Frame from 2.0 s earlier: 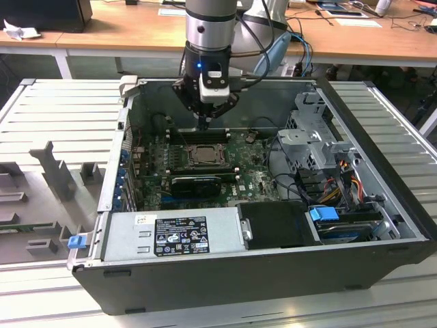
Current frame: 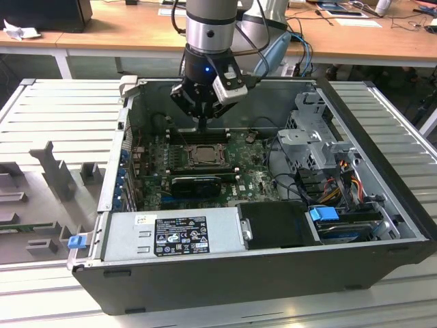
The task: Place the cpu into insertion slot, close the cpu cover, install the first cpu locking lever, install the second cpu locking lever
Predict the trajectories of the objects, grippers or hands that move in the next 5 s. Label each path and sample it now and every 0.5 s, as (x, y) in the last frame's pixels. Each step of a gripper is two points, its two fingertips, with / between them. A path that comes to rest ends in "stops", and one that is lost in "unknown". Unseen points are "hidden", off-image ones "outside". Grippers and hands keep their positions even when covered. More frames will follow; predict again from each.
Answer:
gripper: (202, 132)/(202, 132) (203, 133)/(202, 133) (202, 134)/(202, 134) (195, 135)/(195, 135) (180, 137)/(179, 137) (172, 137)/(172, 137) (171, 134)/(171, 134) (171, 132)/(171, 132) (173, 132)/(173, 132) (176, 132)/(175, 132) (178, 132)/(177, 132)

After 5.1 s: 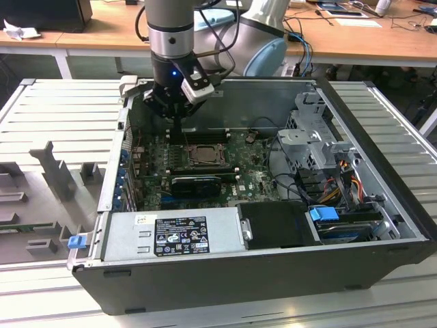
first metal CPU locking lever: (186, 137) (187, 136) (189, 136) (191, 136) (193, 136) (196, 137) (199, 137) stops
gripper: (178, 132)/(178, 132) (180, 131)/(180, 132) (183, 131)/(183, 131) (186, 131)/(186, 131) (189, 131)/(189, 131) (192, 131)/(192, 131) (194, 131)/(194, 131) (200, 132)/(200, 132) (200, 133)/(200, 133) stops

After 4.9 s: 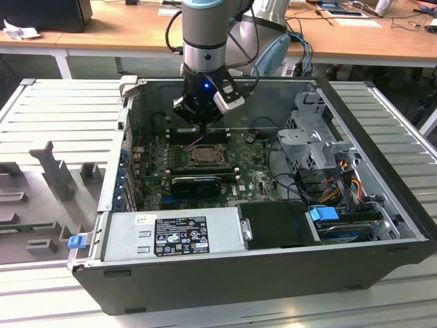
gripper: (202, 136)/(202, 136) (204, 135)/(204, 135) (208, 137)/(208, 137) (209, 139)/(209, 139) (211, 140)/(211, 140) (212, 141)/(211, 141) stops

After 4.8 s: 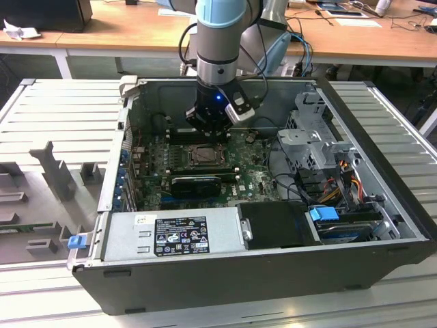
gripper: (212, 143)/(212, 143) (212, 144)/(212, 144) (212, 145)/(212, 145) (212, 145)/(212, 145) (213, 142)/(212, 142) (213, 139)/(212, 139) (213, 140)/(213, 140) (213, 140)/(213, 140) (213, 141)/(213, 141) (214, 131)/(214, 131) (214, 130)/(214, 130)

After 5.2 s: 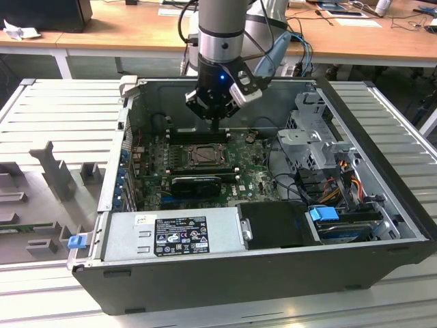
gripper: (214, 132)/(214, 132) (215, 136)/(215, 136) (215, 144)/(215, 144) (214, 150)/(214, 150) (215, 153)/(214, 153) (214, 158)/(214, 158) (208, 160)/(207, 160) (201, 162)/(200, 162) (198, 166)/(198, 166) (195, 165)/(195, 165) (194, 165)/(194, 165)

